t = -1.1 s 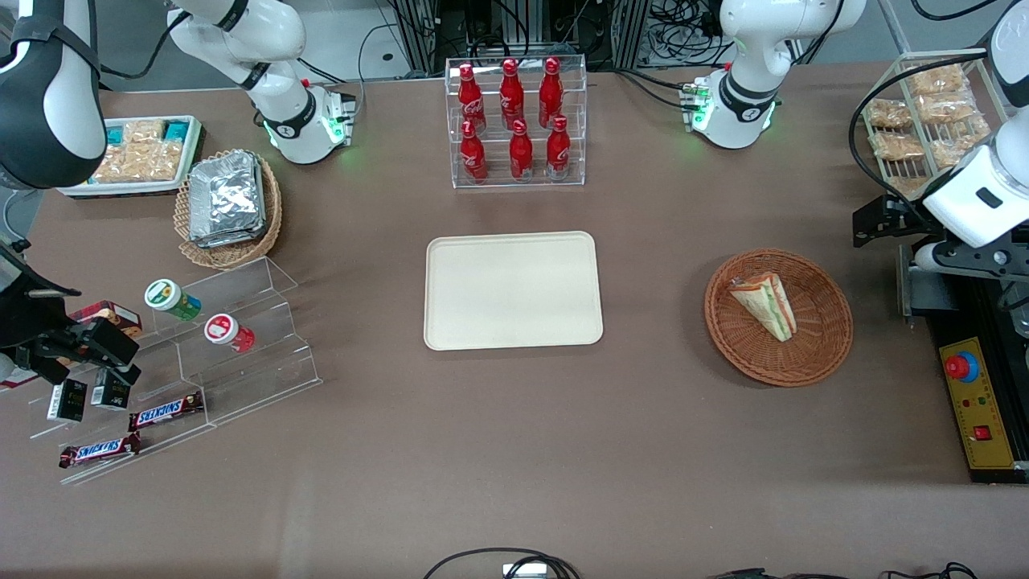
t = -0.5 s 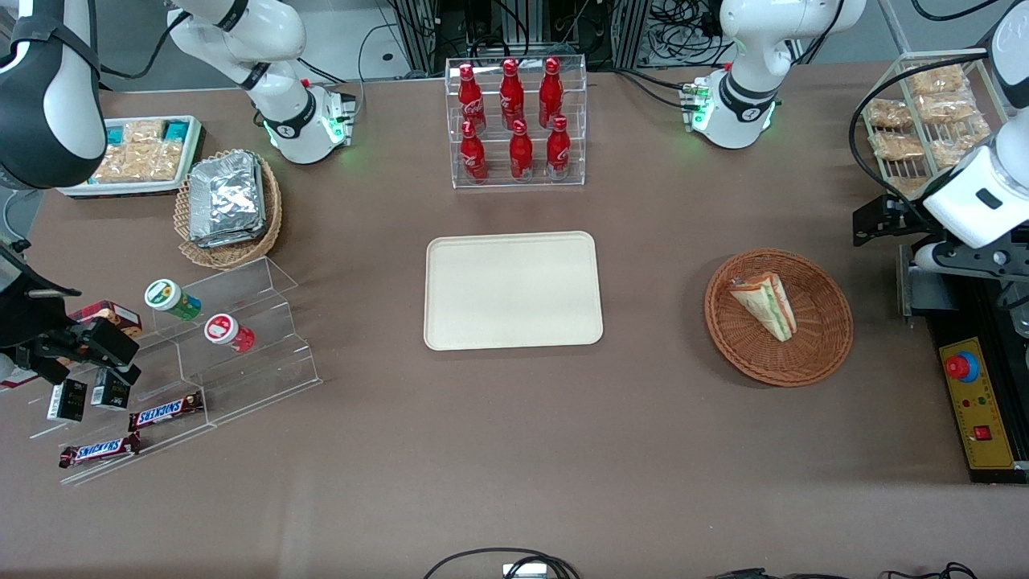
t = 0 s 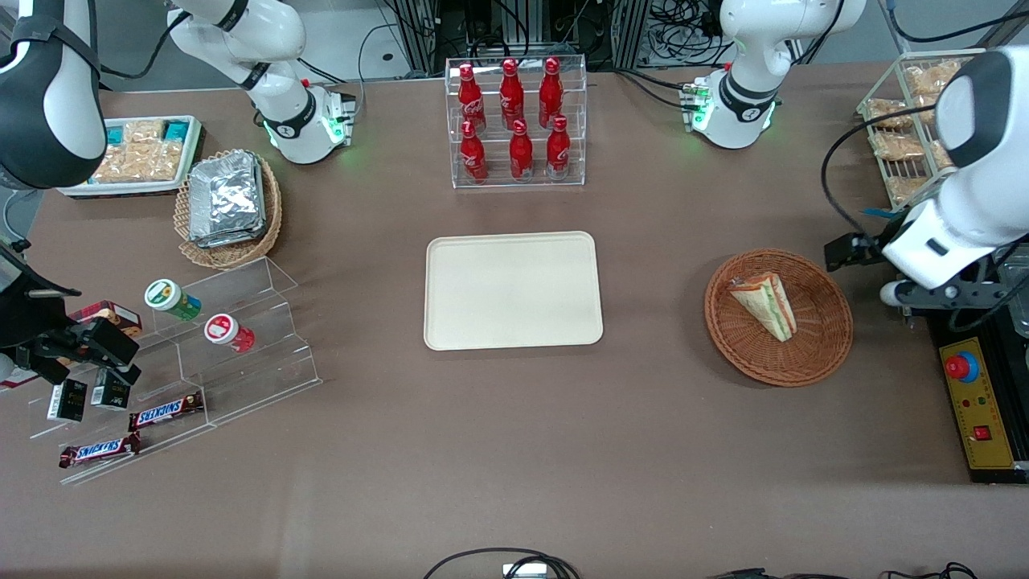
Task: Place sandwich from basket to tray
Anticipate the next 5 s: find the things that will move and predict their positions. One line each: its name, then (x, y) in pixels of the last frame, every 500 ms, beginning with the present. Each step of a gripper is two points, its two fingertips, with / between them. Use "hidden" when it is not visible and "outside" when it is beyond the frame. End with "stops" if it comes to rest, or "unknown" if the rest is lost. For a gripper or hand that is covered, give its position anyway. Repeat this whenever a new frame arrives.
wrapped triangular sandwich: (765, 304) (765, 304) (765, 304) (765, 304) (767, 305) (768, 307) (778, 307) (794, 306) (722, 307) (640, 294) (592, 281)
gripper: (833, 265)/(893, 266) (797, 284)/(847, 274) (772, 291)/(815, 275) (756, 291)/(794, 275) (748, 298)/(785, 283) (755, 298)/(770, 292) (770, 298)/(779, 294) (785, 293)/(795, 289) (718, 287)/(730, 286) (634, 264)/(645, 266) (581, 256)/(591, 257)

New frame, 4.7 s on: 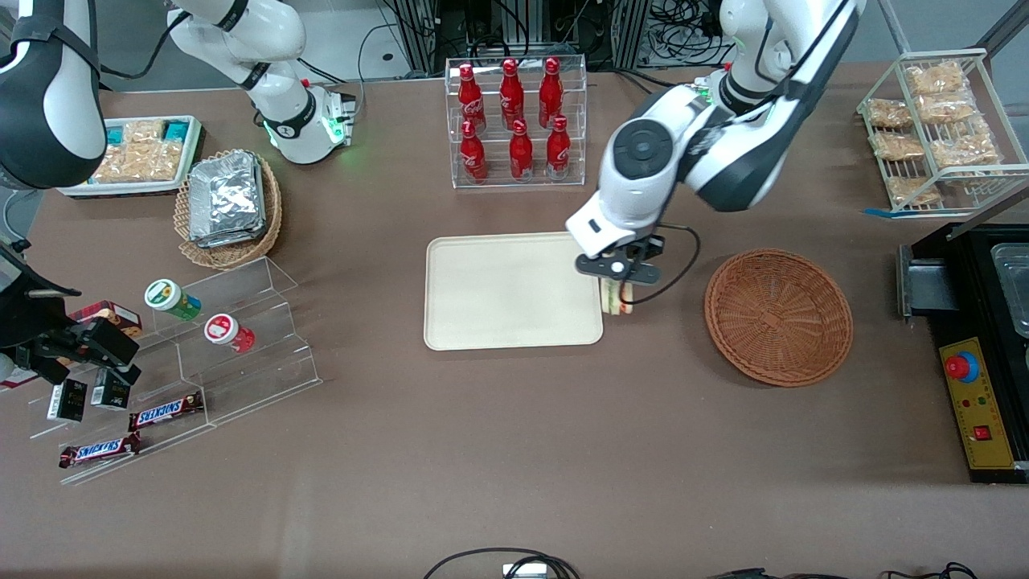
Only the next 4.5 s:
wrapped triangular sandwich: (617, 285) (572, 278) (564, 280) (560, 278) stops
gripper: (614, 257)/(625, 259) (564, 258)/(573, 259) (557, 264)/(564, 265) (547, 260)/(572, 264) (537, 270)/(574, 273) (560, 304)/(606, 298) (644, 334)/(693, 315) (728, 319)/(786, 304) (830, 279)/(898, 270) (883, 231)/(955, 236)

